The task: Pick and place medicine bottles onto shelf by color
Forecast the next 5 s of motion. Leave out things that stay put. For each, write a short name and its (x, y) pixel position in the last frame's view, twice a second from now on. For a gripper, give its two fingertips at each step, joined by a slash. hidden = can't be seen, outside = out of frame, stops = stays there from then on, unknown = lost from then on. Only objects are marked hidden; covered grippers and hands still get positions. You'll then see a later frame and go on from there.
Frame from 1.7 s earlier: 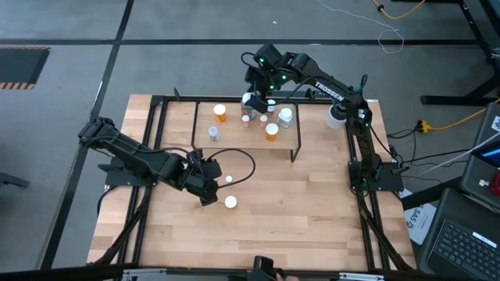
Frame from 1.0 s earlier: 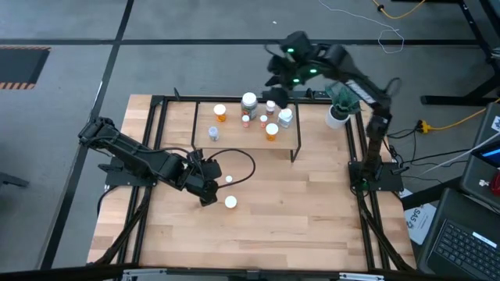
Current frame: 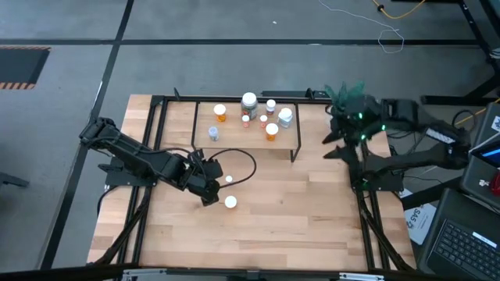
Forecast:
robot's left gripper: (215, 171)/(218, 182) (219, 172)/(222, 182) (223, 172)/(227, 183) (226, 174)/(229, 184) (228, 173)/(232, 183) (230, 174)/(233, 183) (230, 174)/(233, 184) (230, 177)/(232, 183) (234, 175)/(236, 180) (238, 159)/(239, 165) (238, 137)/(239, 142)
robot's right gripper: (324, 157)/(323, 143) (309, 167)/(311, 154) (302, 185)/(303, 169) (296, 185)/(300, 170) (293, 188)/(297, 174) (293, 189)/(297, 174) (293, 189)/(297, 174) (293, 189)/(297, 174) (294, 187)/(299, 173) (296, 183)/(303, 170) (296, 183)/(303, 170)

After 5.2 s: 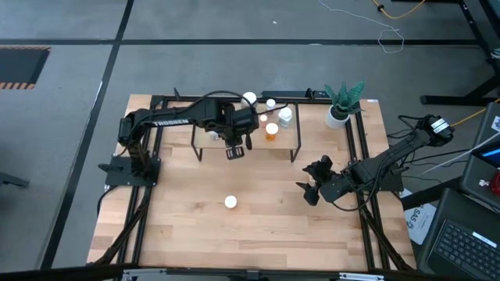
robot's left gripper: (237, 133)/(238, 139) (237, 131)/(239, 139) (246, 133)/(248, 143) (231, 188)/(231, 199) (228, 201)/(230, 212) (228, 194)/(232, 210) (231, 194)/(233, 210) (231, 192)/(234, 208) (232, 193)/(234, 208) (232, 197)/(235, 206) (244, 170)/(246, 180)

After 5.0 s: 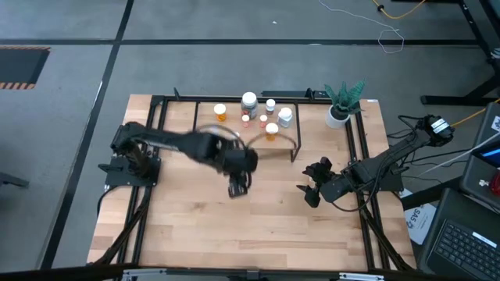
robot's left gripper: (244, 170)/(246, 180) (222, 111)/(226, 121) (210, 91)/(215, 98) (209, 103)/(213, 111) (198, 113)/(203, 120) (203, 116)/(208, 123) (204, 115)/(211, 123) (208, 107)/(216, 118) (200, 100)/(210, 111) (185, 123)/(191, 136) (202, 143)/(202, 157)

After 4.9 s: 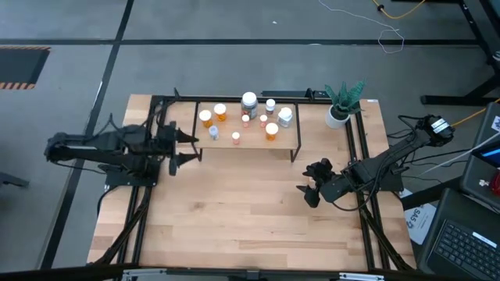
robot's left gripper: (199, 139)/(200, 154) (205, 155)/(203, 169) (203, 160)/(201, 174) stops
robot's right gripper: (297, 187)/(303, 175) (297, 186)/(303, 174) (297, 186)/(303, 174) (297, 179)/(304, 166) (310, 177)/(316, 163) (300, 180)/(301, 165) (302, 165)/(303, 150) (304, 171)/(303, 156) (308, 172)/(308, 157) (312, 170)/(312, 156) (314, 168)/(314, 154)

